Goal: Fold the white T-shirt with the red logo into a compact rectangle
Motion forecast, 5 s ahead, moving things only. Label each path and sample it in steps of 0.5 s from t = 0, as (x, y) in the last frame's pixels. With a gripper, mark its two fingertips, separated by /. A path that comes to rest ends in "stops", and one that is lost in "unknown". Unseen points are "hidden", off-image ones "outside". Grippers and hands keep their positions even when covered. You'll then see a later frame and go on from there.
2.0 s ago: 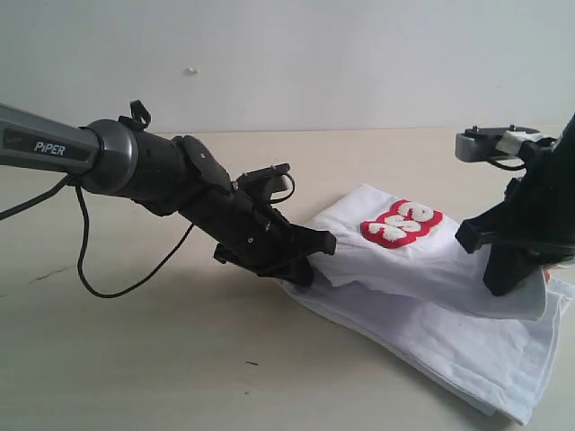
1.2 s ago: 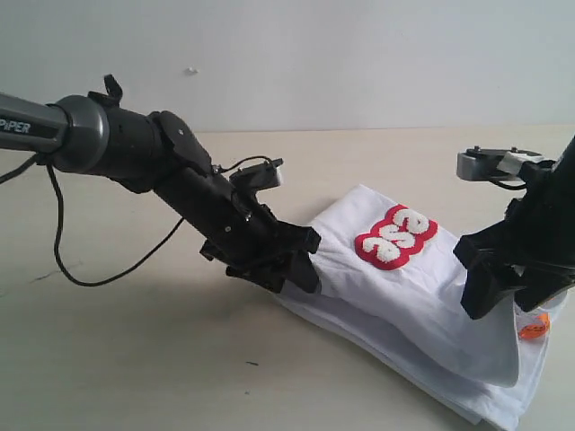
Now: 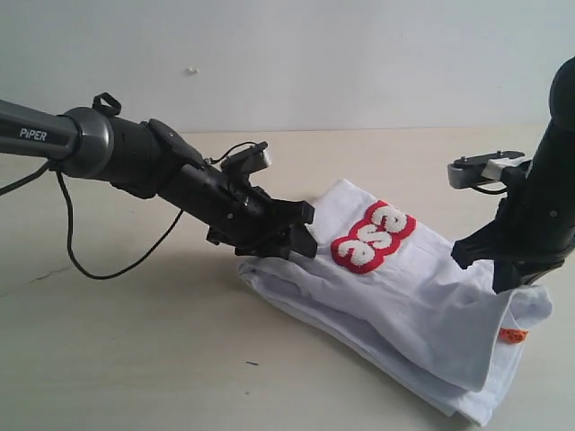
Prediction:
white T-shirt with red logo: (400, 297) (387, 299) (375, 300) (370, 301) (370, 302) (370, 304) (351, 298) (325, 295) (298, 293) (281, 292) (281, 292)
robot's left gripper: (290, 260)/(320, 255) (287, 293)/(317, 288) (266, 337)/(296, 333) (257, 292)/(287, 286) (272, 247)/(301, 240) (285, 264)/(314, 255) (257, 263)/(286, 255) (208, 259)/(236, 249) (179, 225)/(180, 225) (144, 258)/(145, 258) (89, 225)/(90, 225)
robot's right gripper: (498, 297)/(498, 297) (482, 312)/(483, 312) (454, 260)/(454, 260) (451, 235)/(451, 235) (459, 295)/(459, 295) (487, 309)/(487, 309) (458, 308)/(458, 308) (417, 303)/(417, 303) (409, 251)/(409, 251) (421, 244)/(421, 244) (472, 217)/(473, 217)

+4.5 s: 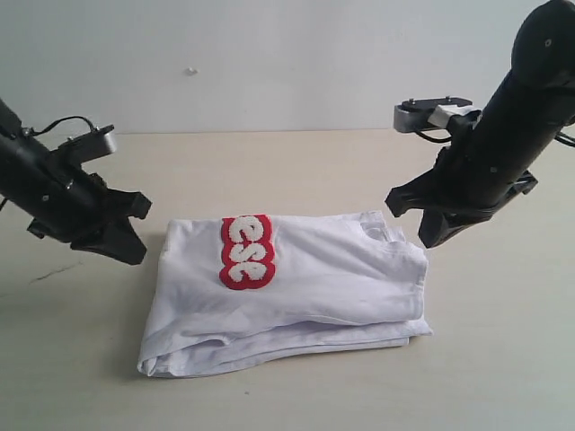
robot's left gripper: (144, 258)/(145, 258) (89, 225)/(90, 225) (6, 186)/(6, 186) outside outside outside outside outside outside outside outside
robot's right gripper: (421, 244)/(421, 244) (472, 217)/(473, 217) (530, 209)/(530, 209) (549, 190)/(549, 190) stops

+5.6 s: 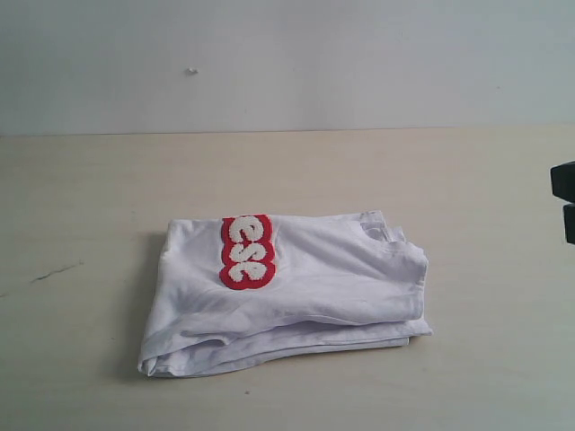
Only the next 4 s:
robot's right gripper: (556, 184)/(556, 184) outside outside outside outside stops

